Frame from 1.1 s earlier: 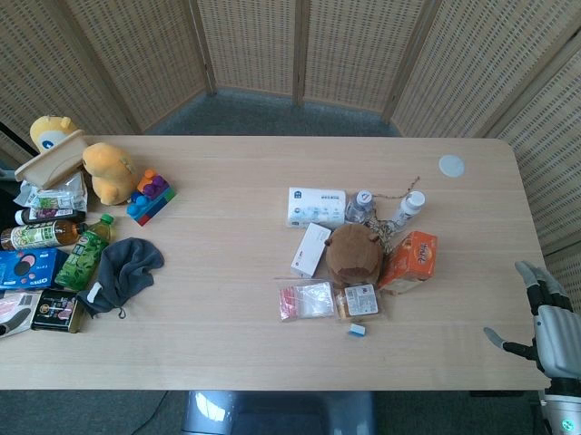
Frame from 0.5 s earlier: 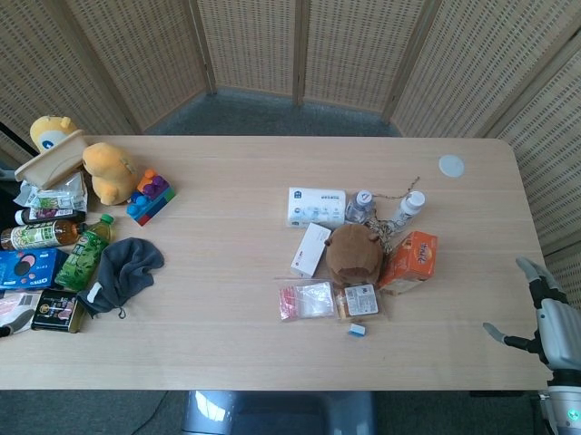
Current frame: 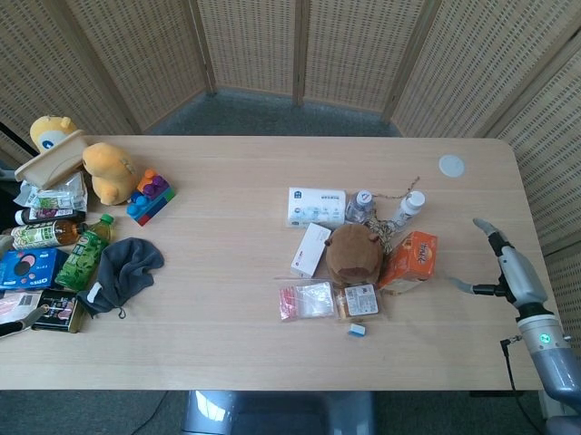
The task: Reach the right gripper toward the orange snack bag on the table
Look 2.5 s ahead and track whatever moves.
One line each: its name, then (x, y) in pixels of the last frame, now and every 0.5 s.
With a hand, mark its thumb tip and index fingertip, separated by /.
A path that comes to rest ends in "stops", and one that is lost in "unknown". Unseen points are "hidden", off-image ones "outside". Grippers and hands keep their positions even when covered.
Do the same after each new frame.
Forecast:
right robot hand: (448, 278)/(475, 220) (431, 281)/(452, 225) (418, 285)/(437, 228) (406, 284)/(426, 225) (403, 279)/(421, 226) (404, 277)/(418, 231)

